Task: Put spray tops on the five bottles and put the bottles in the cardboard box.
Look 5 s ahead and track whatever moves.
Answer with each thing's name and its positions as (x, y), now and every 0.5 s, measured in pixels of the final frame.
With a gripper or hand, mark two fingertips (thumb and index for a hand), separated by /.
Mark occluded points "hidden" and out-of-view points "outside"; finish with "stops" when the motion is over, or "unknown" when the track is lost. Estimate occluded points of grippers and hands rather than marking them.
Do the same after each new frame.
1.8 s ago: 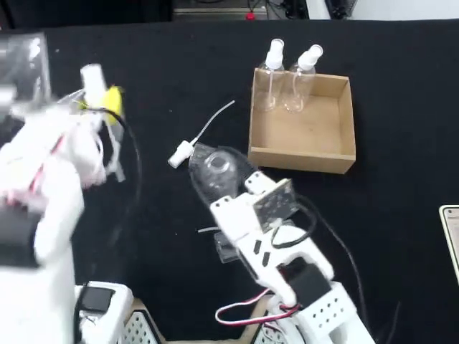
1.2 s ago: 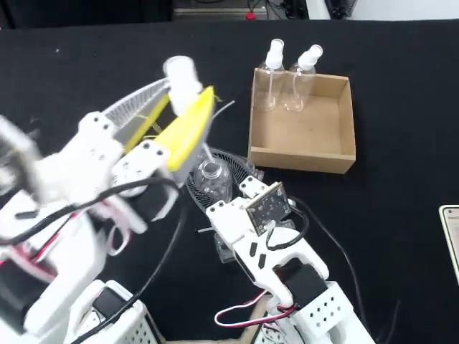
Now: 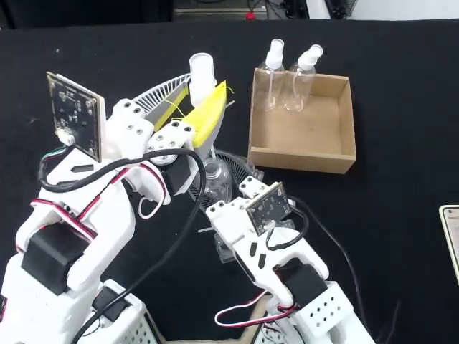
clear plastic bottle: (214, 182) (214, 182) (214, 182) (214, 182) (214, 182) (251, 179) (290, 149) (330, 118) (335, 107) (331, 102) (334, 96)
white spray top: (204, 92) (194, 98) (204, 112) (209, 130) (214, 163) (249, 156) (293, 124) (337, 92) (342, 82) (337, 78) (340, 73)
left gripper: (192, 75)/(225, 82) (181, 80)/(215, 88) (194, 95)/(224, 103) (201, 118)/(227, 127) (185, 127)/(223, 139) (95, 126)/(130, 123) (98, 145)/(129, 141) (101, 164)/(129, 159) (101, 168)/(128, 163) stops
right gripper: (189, 166)/(213, 150) (189, 166)/(213, 150) (189, 166)/(213, 150) (190, 167)/(214, 151) (190, 167)/(214, 151) (231, 166)/(257, 155) (274, 131)/(302, 125) (316, 96)/(346, 96) (322, 85)/(352, 86) (319, 81)/(347, 82) (323, 75)/(351, 77)
human hand: outside outside outside outside outside outside outside outside outside (414, 339)/(417, 330) (416, 332)/(418, 319)

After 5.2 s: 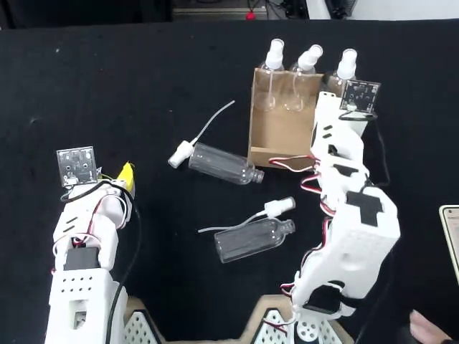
right gripper: (328, 72)/(355, 75) (326, 70)/(352, 73) (324, 72)/(350, 75) (321, 72)/(347, 75) (324, 73)/(359, 77) (324, 73)/(359, 77) (323, 73)/(362, 78) (325, 73)/(369, 79) (327, 73)/(371, 80) (329, 74)/(374, 82) (332, 78)/(380, 85)
human hand: (412, 328)/(414, 312) (405, 311)/(407, 297) (396, 311)/(397, 297) (389, 312)/(389, 298) (389, 313)/(389, 299) (391, 314)/(391, 299) (393, 314)/(392, 299) (397, 321)/(395, 306) (409, 333)/(406, 319) (416, 335)/(413, 320) outside

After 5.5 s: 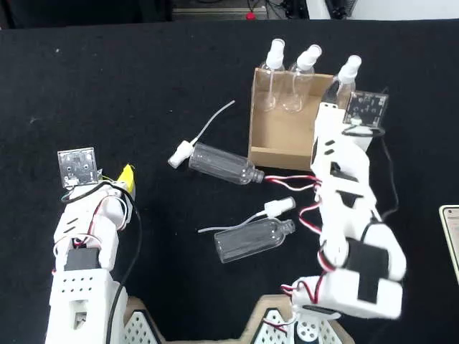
clear plastic bottle: (224, 164) (224, 164) (224, 164) (224, 164) (224, 164) hidden (224, 167) (217, 180) (199, 182) (189, 181) (180, 179)
left gripper: (102, 169)/(128, 165) (102, 169)/(128, 165) (102, 169)/(128, 165) (102, 169)/(128, 165) (98, 170)/(124, 165) (82, 173)/(107, 163) stops
right gripper: (336, 82)/(386, 89) (333, 107)/(372, 119) (334, 129)/(369, 138) (299, 145)/(334, 144) (259, 160)/(291, 149) (212, 171)/(236, 149) (212, 179)/(230, 154) (210, 185)/(228, 160) (194, 187)/(213, 165) (201, 184)/(223, 164) (209, 181)/(233, 163)

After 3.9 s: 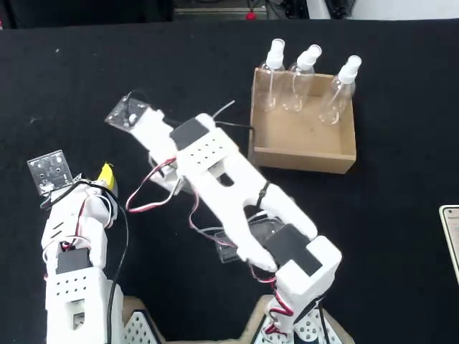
clear plastic bottle: (201, 182) (191, 181) (182, 180) (172, 178) (172, 181) (172, 182) (171, 189) (168, 203) (208, 208) (216, 214) (225, 220)
clear plastic bottle: (253, 239) (253, 239) (253, 239) (253, 239) (253, 239) (253, 239) (253, 239) (253, 239) (268, 239) (273, 239) (278, 239)
right gripper: (192, 188)/(212, 165) (200, 185)/(221, 164) (207, 182)/(231, 163) (214, 179)/(240, 162) (198, 168)/(227, 166) (187, 170)/(215, 178) (177, 174)/(204, 183) (174, 179)/(199, 185) (192, 193)/(216, 186) (201, 199)/(226, 192) (210, 205)/(236, 199)

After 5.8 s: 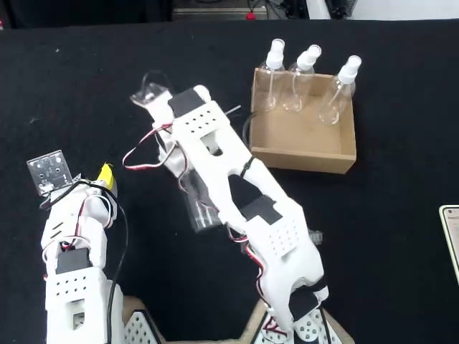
clear plastic bottle: (199, 196) (195, 194) (181, 196) (187, 201) (208, 195) (221, 189) (222, 188) (223, 188) (223, 181) (224, 173) (290, 177)
right gripper: (181, 184)/(205, 176) (183, 187)/(208, 181) (172, 183)/(198, 183) (175, 199)/(201, 195) (196, 202)/(217, 187) (209, 199)/(226, 178) (209, 198)/(226, 177) (209, 198)/(225, 176) (213, 193)/(232, 174) (218, 189)/(239, 172) (281, 186)/(305, 182)

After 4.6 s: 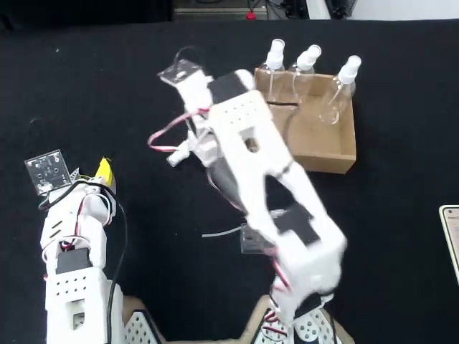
clear plastic bottle: (224, 172) (307, 179) (355, 185) (352, 190) (350, 193) stops
white spray top: (195, 141) (195, 141) (195, 141) (195, 141) (195, 141) (195, 141) (191, 141) (173, 164) (148, 204) (146, 214) (146, 214)
left gripper: (78, 168)/(104, 158) (76, 166)/(102, 155) (92, 162)/(118, 155) (136, 156)/(161, 160) (162, 153)/(186, 163) (170, 152)/(191, 167) (173, 152)/(189, 166) (153, 173)/(165, 187) (117, 209)/(125, 225) (100, 188)/(113, 203) (111, 219)/(123, 242)
right gripper: (219, 188)/(240, 172) (297, 186)/(321, 185) (342, 183)/(369, 191) (340, 178)/(367, 190) stops

